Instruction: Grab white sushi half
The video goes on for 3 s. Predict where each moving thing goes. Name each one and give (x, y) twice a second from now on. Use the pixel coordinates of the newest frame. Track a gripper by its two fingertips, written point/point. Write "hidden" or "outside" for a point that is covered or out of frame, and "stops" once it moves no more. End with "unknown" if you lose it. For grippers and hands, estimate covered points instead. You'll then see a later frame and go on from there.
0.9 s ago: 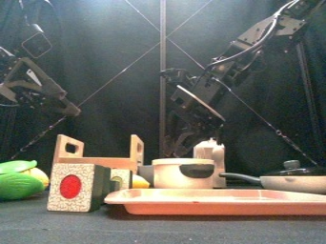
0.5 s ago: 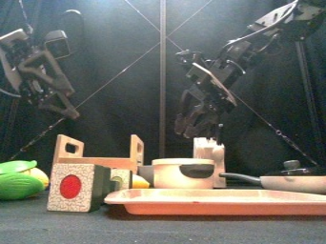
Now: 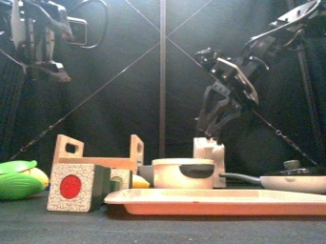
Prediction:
left gripper: (71, 39)/(69, 80) (51, 14)/(42, 78) outside outside outside outside outside
right gripper: (208, 137)/(199, 133) (222, 135)/(213, 130) (228, 143)/(219, 138) (234, 150)/(225, 145) (238, 156)/(229, 151) (239, 158)/(230, 153) (240, 160)/(231, 155)

